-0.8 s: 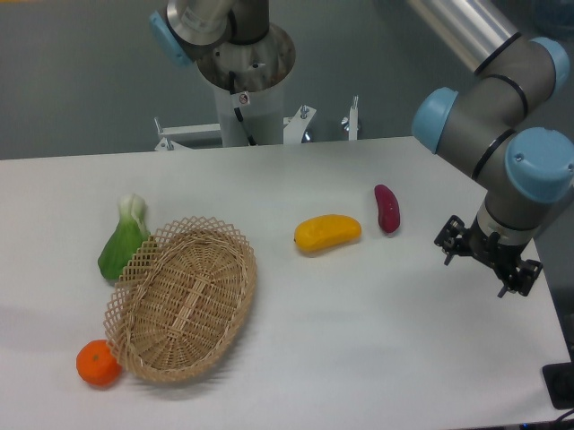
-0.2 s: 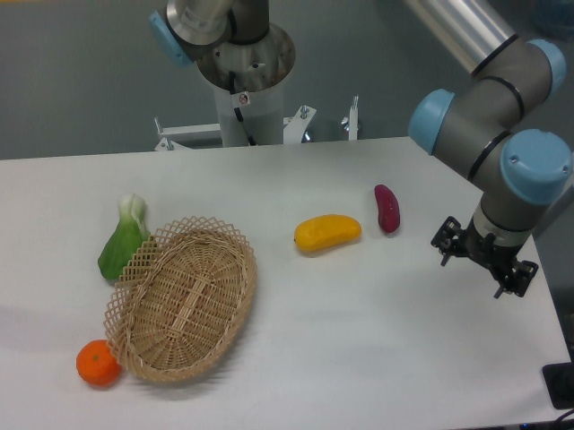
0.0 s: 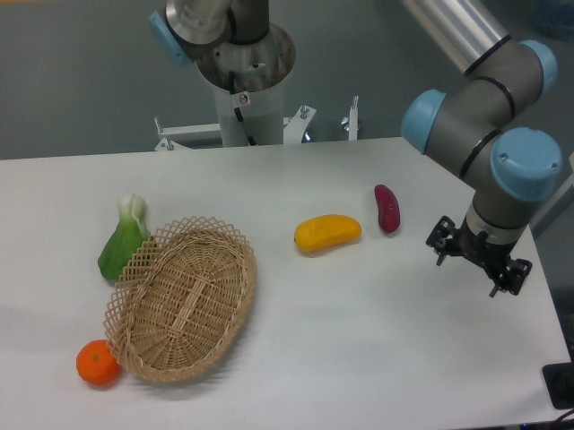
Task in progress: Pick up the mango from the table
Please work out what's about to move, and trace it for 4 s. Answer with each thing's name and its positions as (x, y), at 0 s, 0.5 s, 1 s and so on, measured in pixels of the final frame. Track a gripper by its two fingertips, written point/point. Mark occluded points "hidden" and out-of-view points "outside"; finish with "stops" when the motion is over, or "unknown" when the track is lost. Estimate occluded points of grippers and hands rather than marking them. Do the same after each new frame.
yellow mango: (327, 233) (327, 233) (327, 233) (327, 233) (327, 233) (336, 237) (367, 252) (417, 279) (455, 294)
gripper: (492, 293)/(443, 264) (441, 274)/(399, 243) (384, 247)/(356, 212) (362, 242)/(337, 207) (351, 241)/(327, 207) (346, 236)/(338, 227) (381, 249)/(371, 240) (436, 277)/(422, 268) (476, 292)/(459, 283)

